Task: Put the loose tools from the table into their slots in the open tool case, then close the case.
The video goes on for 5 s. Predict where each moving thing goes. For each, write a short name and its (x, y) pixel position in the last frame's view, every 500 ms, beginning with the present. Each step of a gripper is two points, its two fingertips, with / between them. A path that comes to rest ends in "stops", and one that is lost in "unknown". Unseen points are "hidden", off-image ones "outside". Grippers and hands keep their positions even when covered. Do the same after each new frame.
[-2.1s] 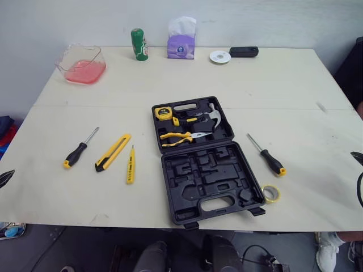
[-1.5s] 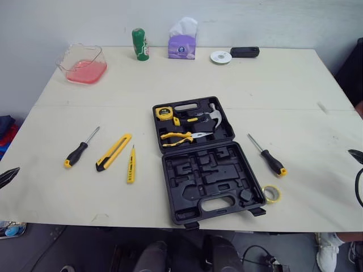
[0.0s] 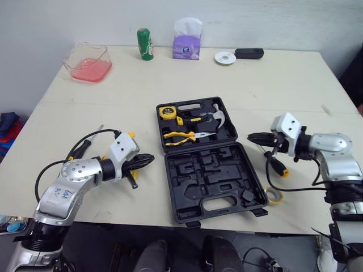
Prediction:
black plastic tool case: (208, 161) (207, 162) (207, 162) (202, 166) (200, 167) stops
left gripper: (154, 156)/(154, 158) (158, 154)/(159, 157) (163, 153)/(163, 156) (162, 150)/(162, 153) (155, 148)/(155, 150) (107, 155)/(107, 157) (35, 168)/(35, 170) outside outside (39, 157)/(60, 168) (66, 143)/(86, 155)
right gripper: (248, 135)/(247, 138) (243, 140)/(242, 142) (238, 144)/(238, 147) (235, 150)/(235, 153) (239, 152)/(239, 156) (273, 156)/(273, 159) (326, 163)/(326, 165) (354, 156)/(343, 164) (350, 140)/(326, 157) (286, 115)/(268, 143) (242, 126)/(235, 163)

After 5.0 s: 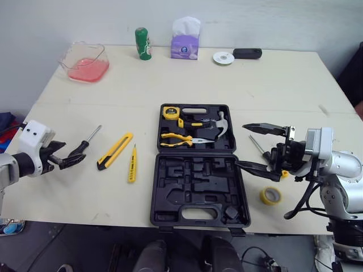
black and yellow flathead screwdriver: (82, 148) (81, 148) (81, 147) (96, 138) (151, 137) (165, 146) (179, 154) (191, 162) stops
black and yellow Phillips screwdriver: (271, 158) (269, 158) (269, 158) (271, 159) (274, 160) (274, 160) (274, 160) (275, 161) (276, 162) stops
yellow voltage tester pen: (133, 165) (133, 165) (133, 165) (133, 165) (136, 163) (136, 163) (136, 163) (137, 163) stops
left gripper: (66, 143)/(86, 155) (75, 151)/(91, 160) (79, 150)/(84, 156) (90, 141)/(96, 148) (139, 136)/(143, 149) (154, 144)/(156, 155) (169, 152)/(169, 161) (181, 158)/(179, 166) (186, 151)/(184, 165) (193, 143)/(188, 159) (194, 149)/(188, 153)
right gripper: (242, 126)/(235, 163) (243, 128)/(235, 164) (239, 127)/(232, 165) (238, 129)/(232, 166) (251, 132)/(244, 163) (254, 135)/(246, 166) (257, 137)/(247, 168) (259, 139)/(249, 170) (259, 138)/(249, 169) (261, 140)/(250, 170) (265, 145)/(253, 173)

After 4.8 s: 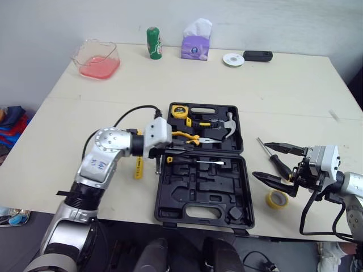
black plastic tool case: (204, 167) (204, 167) (204, 167) (202, 169) (202, 169) (200, 169) (200, 169) (195, 168) (196, 168) (199, 168) (200, 168)
black and yellow flathead screwdriver: (193, 161) (192, 161) (192, 161) (189, 163) (189, 163) (187, 163) (187, 163) (181, 164) (183, 163) (186, 163) (187, 163)
black and yellow Phillips screwdriver: (277, 162) (277, 162) (277, 162) (273, 163) (273, 163) (272, 161) (272, 161) (266, 158) (268, 159) (271, 160) (273, 160)
yellow voltage tester pen: (140, 162) (140, 162) (140, 162) (139, 164) (139, 164) (136, 165) (136, 165) (130, 168) (131, 167) (134, 166) (135, 166)
left gripper: (194, 147)/(187, 151) (195, 152)/(191, 156) (196, 158)/(195, 161) (197, 160)/(196, 163) (195, 159)/(194, 162) (118, 138)/(128, 155) (0, 168)/(24, 176) (0, 167)/(27, 176) (78, 134)/(100, 152) (149, 134)/(161, 166) (165, 144)/(173, 177)
right gripper: (264, 144)/(252, 173) (266, 145)/(254, 174) (269, 147)/(256, 176) (269, 148)/(256, 176) (271, 149)/(257, 176) (322, 147)/(303, 170) (362, 170)/(357, 185) (362, 178)/(358, 194) (352, 139)/(321, 152) (305, 150)/(286, 162) (289, 162)/(270, 173)

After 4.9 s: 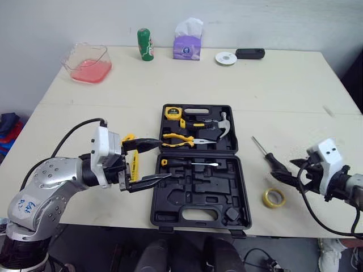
black plastic tool case: (200, 168) (199, 168) (199, 168) (199, 168) (197, 168) (196, 168) stops
black and yellow flathead screwdriver: (187, 163) (185, 163) (185, 163) (185, 163) (183, 163) (183, 163) stops
black and yellow Phillips screwdriver: (273, 160) (272, 160) (269, 151) (236, 154) (214, 168) (205, 171) stops
yellow voltage tester pen: (135, 166) (133, 167) (132, 167) (132, 167) (131, 167) (130, 167) (128, 168) stops
left gripper: (163, 142)/(172, 175) (170, 151)/(177, 185) (166, 150)/(172, 186) (148, 152)/(154, 187) (132, 159)/(139, 191) (127, 162)/(135, 193) (127, 164)/(135, 195) (128, 165)/(135, 196) (128, 165)/(136, 196) (129, 161)/(138, 193) (133, 158)/(141, 189)
right gripper: (290, 161)/(271, 173) (285, 164)/(268, 173) (278, 155)/(268, 163) (248, 153)/(245, 165) (222, 164)/(221, 175) (213, 167)/(213, 176) (214, 166)/(214, 175) (213, 167)/(213, 176) (219, 152)/(220, 177) (210, 154)/(211, 174) (198, 165)/(198, 173)

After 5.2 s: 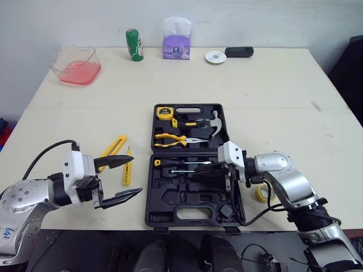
yellow voltage tester pen: (126, 168) (126, 168) (126, 168) (126, 168) (126, 168) (123, 170) (124, 170) (128, 168) (132, 166) stops
left gripper: (134, 158)/(143, 189) (135, 158)/(143, 189) (115, 157)/(127, 185) (78, 154)/(97, 178) (26, 158)/(52, 174) (0, 175)/(8, 188) (7, 171)/(19, 184) (40, 154)/(62, 165) (79, 152)/(102, 161) (109, 166)/(129, 169) (126, 171)/(142, 171)
right gripper: (195, 169)/(194, 173) (196, 169)/(195, 173) (217, 159)/(214, 168) (261, 138)/(252, 157) (327, 118)/(307, 142) (362, 128)/(345, 148) (354, 128)/(329, 148) (309, 116)/(289, 141) (280, 113)/(265, 143) (270, 120)/(259, 153) (263, 129)/(256, 164)

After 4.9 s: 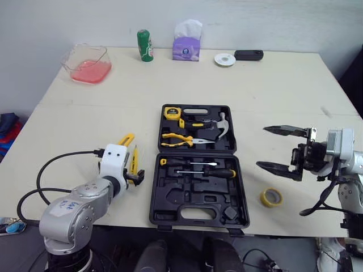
yellow voltage tester pen: (134, 166) (137, 165) (129, 162) (131, 147) (157, 151) (181, 170) (185, 177) stops
left gripper: (125, 171)/(142, 171) (132, 168)/(142, 169) (124, 165)/(132, 167) (128, 146)/(134, 153) (153, 147)/(154, 158) (175, 165)/(175, 176) (179, 171)/(178, 181) (179, 172)/(177, 183) (182, 170)/(181, 183) (187, 165)/(186, 183) (189, 150)/(184, 171)
right gripper: (263, 128)/(256, 163) (259, 135)/(254, 171) (257, 137)/(253, 173) (260, 144)/(256, 179) (268, 151)/(263, 185) (266, 157)/(262, 191) stops

